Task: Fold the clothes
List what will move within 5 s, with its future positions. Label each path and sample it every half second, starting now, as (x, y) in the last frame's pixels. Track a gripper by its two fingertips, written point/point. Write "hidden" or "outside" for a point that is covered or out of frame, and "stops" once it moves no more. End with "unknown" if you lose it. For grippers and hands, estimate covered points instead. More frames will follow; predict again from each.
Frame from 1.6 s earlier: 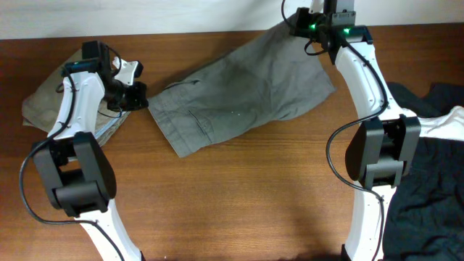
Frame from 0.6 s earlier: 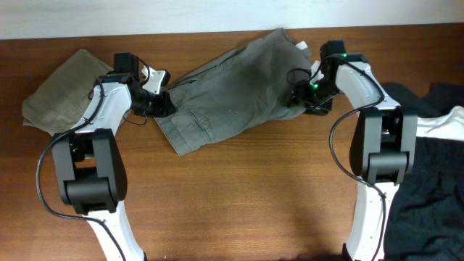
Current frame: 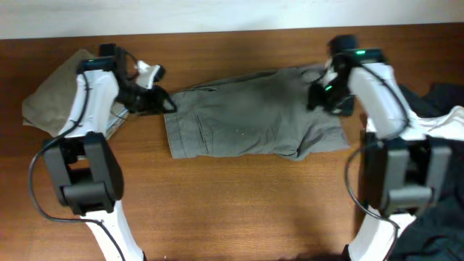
gray shorts: (255, 115) (242, 120) (229, 126) (227, 130) (241, 131) (255, 132) (253, 132) (241, 132) (226, 124) (218, 114) (223, 115)
robot's left gripper: (167, 110)/(176, 109) (159, 141)/(163, 140) (151, 124)/(161, 124) (147, 124)/(157, 123) (147, 124)/(157, 123) (146, 122)/(159, 122) (166, 122)/(186, 119) (207, 136)/(207, 136) (133, 74)/(133, 74) (220, 83)/(220, 83) (180, 75)/(210, 80)
robot's right gripper: (308, 111)/(330, 115) (315, 116)/(324, 119) (270, 101)/(280, 100) (271, 98)/(284, 99) (292, 82)/(294, 82) (302, 128)/(302, 128) (289, 135)/(289, 135) (289, 144)/(289, 144) (292, 132)/(292, 132) (292, 130)/(292, 130) (271, 121)/(278, 122)

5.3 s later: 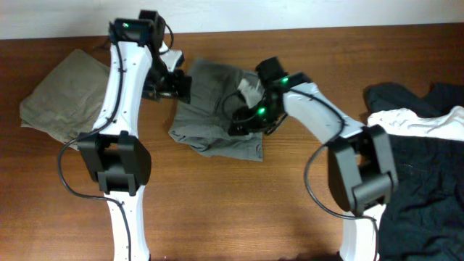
gray shorts: (220, 112) (241, 126) (251, 127) (260, 127) (260, 127) (259, 128) (256, 132) (250, 129) (226, 119) (227, 119) (230, 117)
robot's left gripper: (161, 99)/(190, 100) (187, 124)/(200, 124) (204, 106)/(204, 106) (225, 113)/(227, 114) (194, 78)/(206, 81) (220, 131)/(223, 132) (195, 81)/(200, 81) (226, 143)/(229, 143) (170, 86)/(184, 86) (171, 132)/(192, 129) (209, 147)/(223, 129)
robot's right gripper: (230, 134)/(241, 132) (272, 152)/(273, 152) (286, 133)/(291, 133) (276, 137)/(281, 137) (290, 149)/(293, 149) (290, 131)/(291, 131) (260, 153)/(261, 153) (298, 128)/(298, 128) (258, 123)/(260, 123) (255, 125)/(256, 126) (255, 127)/(256, 127)

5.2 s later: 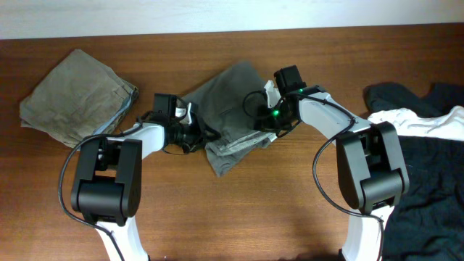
gray shorts: (231, 116) (184, 79) (113, 51) (94, 81) (80, 99) (80, 100) (80, 101) (92, 86) (94, 83) stops
folded khaki shorts: (78, 101) (78, 101) (78, 101) (78, 101) (78, 101) (77, 102) (77, 104) (90, 91) stops
robot's left gripper: (218, 138)/(220, 136) (167, 34)/(169, 34) (108, 17)/(109, 17) (62, 86)/(66, 84) (37, 84)/(37, 84) (61, 115)/(65, 112) (97, 123)/(97, 123) (129, 91)/(136, 88) (49, 88)/(103, 91) (47, 92)/(103, 96) (48, 92)/(104, 96)
robot's right gripper: (255, 129)/(255, 129) (268, 112)/(270, 112) (269, 118)/(272, 118) (270, 119)/(272, 119) (270, 119)/(272, 119) (270, 120)/(273, 120) (270, 120)/(273, 120) (271, 117)/(273, 117) (323, 106)/(371, 91) (327, 117)/(376, 104) (328, 136)/(373, 126)

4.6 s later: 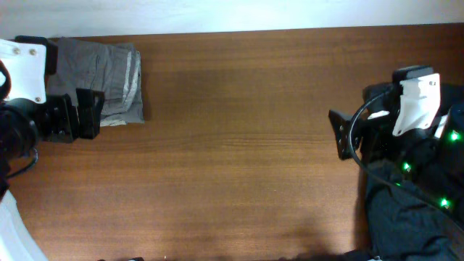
robot's left gripper: (47, 92)/(103, 96) (48, 93)/(104, 96) (48, 92)/(104, 96) (48, 92)/(104, 96) (69, 49)/(125, 63) (108, 143)/(153, 150) (123, 164)/(163, 171) stops
robot's right gripper: (331, 111)/(381, 99) (328, 149)/(372, 141) (317, 161)/(355, 156) stops

